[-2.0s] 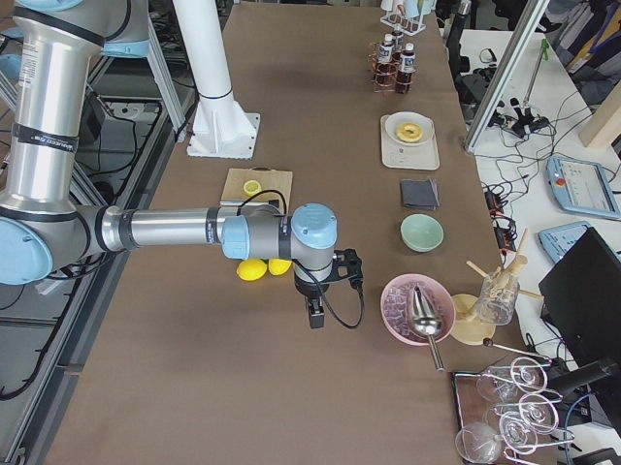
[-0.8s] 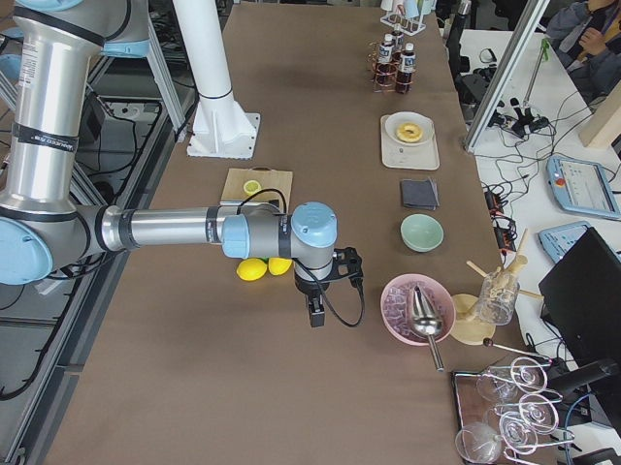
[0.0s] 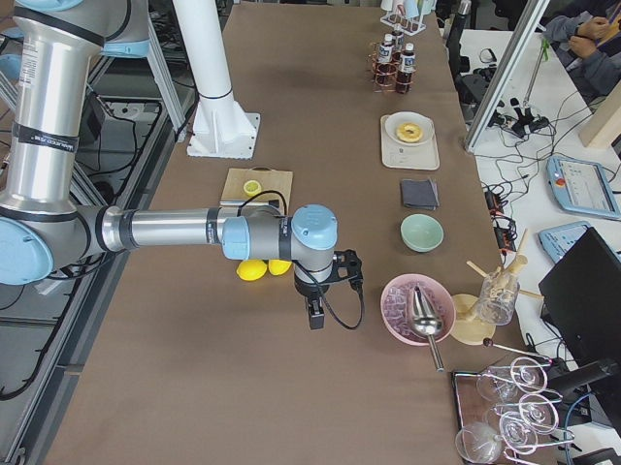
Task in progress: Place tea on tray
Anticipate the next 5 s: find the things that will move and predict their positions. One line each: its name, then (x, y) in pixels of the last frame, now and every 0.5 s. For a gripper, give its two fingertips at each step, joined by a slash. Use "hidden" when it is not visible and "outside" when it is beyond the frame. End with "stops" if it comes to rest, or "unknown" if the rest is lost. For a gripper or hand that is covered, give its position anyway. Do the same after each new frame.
robot's right gripper: (308, 292)/(314, 324) (309, 293)/(315, 326) (311, 293)/(317, 326) (312, 293)/(319, 325) (312, 292)/(319, 325) (313, 292)/(320, 324) (313, 290)/(320, 323) (314, 289)/(322, 321) (314, 278)/(322, 310) stops

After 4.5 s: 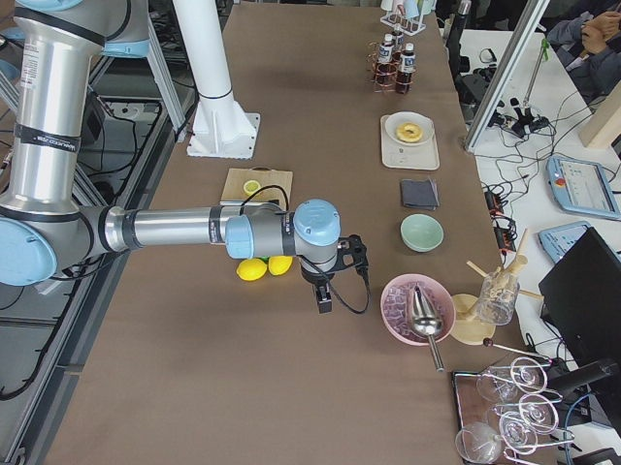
dark tea bottle with white cap: (384, 60) (384, 60) (384, 60) (384, 60) (384, 60) (384, 60) (384, 60) (384, 60) (385, 56) (387, 51) (388, 45)
robot's left gripper: outside outside (364, 6)/(365, 13) (371, 18)/(373, 25) (375, 31)/(376, 40) (381, 34)/(382, 43) (388, 36)/(388, 44) (391, 37)/(391, 45) (392, 40)/(392, 44) (393, 39)/(393, 43) (399, 27)/(399, 30)

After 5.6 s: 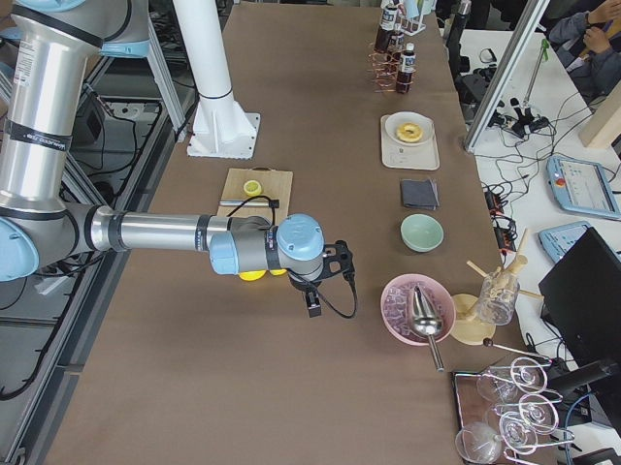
dark tea bottle with white cap: (386, 27) (378, 24) (367, 44) (355, 76) (345, 97) (337, 109) (334, 115) (332, 116) stops
robot's left gripper: (397, 4)/(398, 6) outside (378, 15)/(378, 19) (365, 55)/(365, 59) (355, 79)/(353, 84) (346, 91)/(344, 96) (344, 93)/(342, 98) (342, 94)/(341, 99) (341, 95)/(339, 100) stops

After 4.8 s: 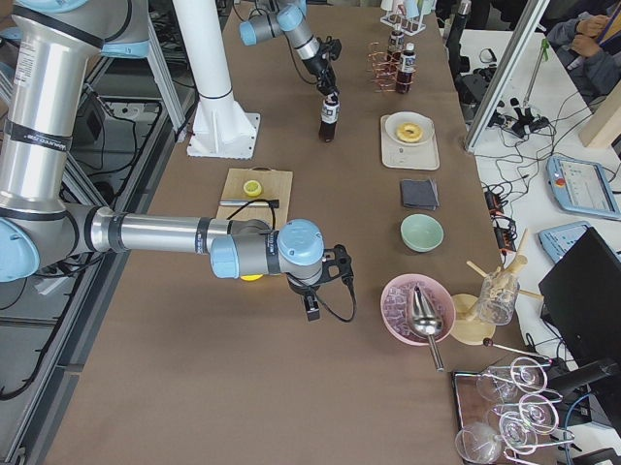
robot's left gripper: (338, 97)/(337, 102) (337, 97)/(336, 102) (337, 97)/(335, 103) (337, 94)/(334, 104) (346, 83)/(344, 94) (370, 41)/(366, 52) (376, 7)/(371, 16) outside/(362, 5) outside/(359, 5) (366, 2)/(361, 9) (366, 2)/(361, 10)
robot's right gripper: (303, 279)/(311, 312) (303, 280)/(311, 312) (303, 280)/(311, 312) (303, 279)/(311, 311) (306, 278)/(316, 309) (309, 277)/(319, 308) (317, 263)/(326, 295) (330, 203)/(337, 232) (336, 140)/(338, 165) (325, 97)/(325, 118) (319, 80)/(318, 97)

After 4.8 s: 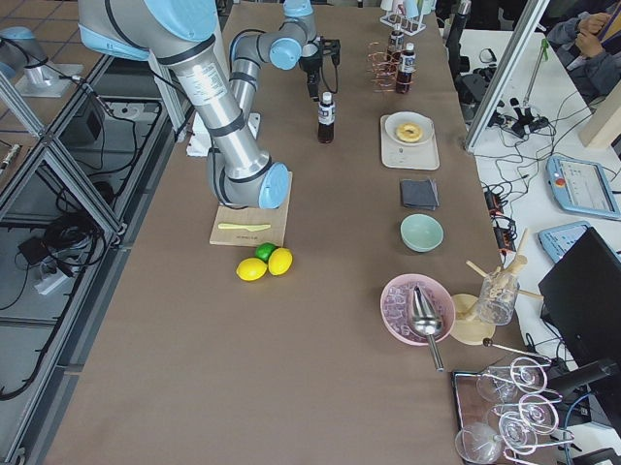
dark tea bottle with white cap: (327, 119) (327, 119) (327, 119) (327, 119) (327, 119) (328, 119) (330, 117) (334, 116) (360, 121) (386, 126) (410, 131)
robot's right gripper: (318, 83)/(318, 102) (322, 84)/(321, 99) (327, 92)/(326, 104) (328, 94)/(327, 105) (327, 93)/(327, 103) (327, 95)/(327, 102) (328, 96)/(327, 101) (335, 93)/(335, 98) (359, 91)/(359, 97) (395, 101)/(395, 107) (416, 106)/(416, 112)

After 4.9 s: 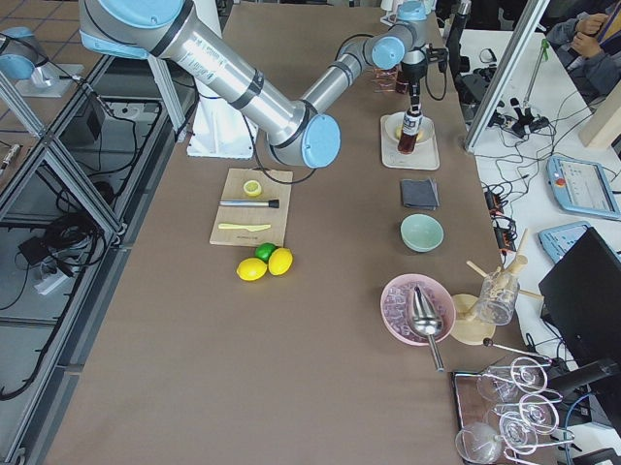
robot's left gripper: (358, 3)/(353, 9) (357, 2)/(352, 9) (356, 3)/(352, 9) (357, 3)/(352, 9) (357, 3)/(353, 9) (358, 4)/(354, 10) (361, 8)/(357, 15) (363, 5)/(359, 12) outside/(363, 3) outside outside
robot's right gripper: (414, 105)/(415, 111) (419, 111)/(420, 117) (419, 114)/(419, 119) (418, 116)/(419, 121) (418, 115)/(418, 122) (415, 111)/(417, 127) (389, 142)/(392, 162) (359, 198)/(364, 222) (347, 261)/(357, 291) (340, 295)/(351, 328) (341, 299)/(352, 332)

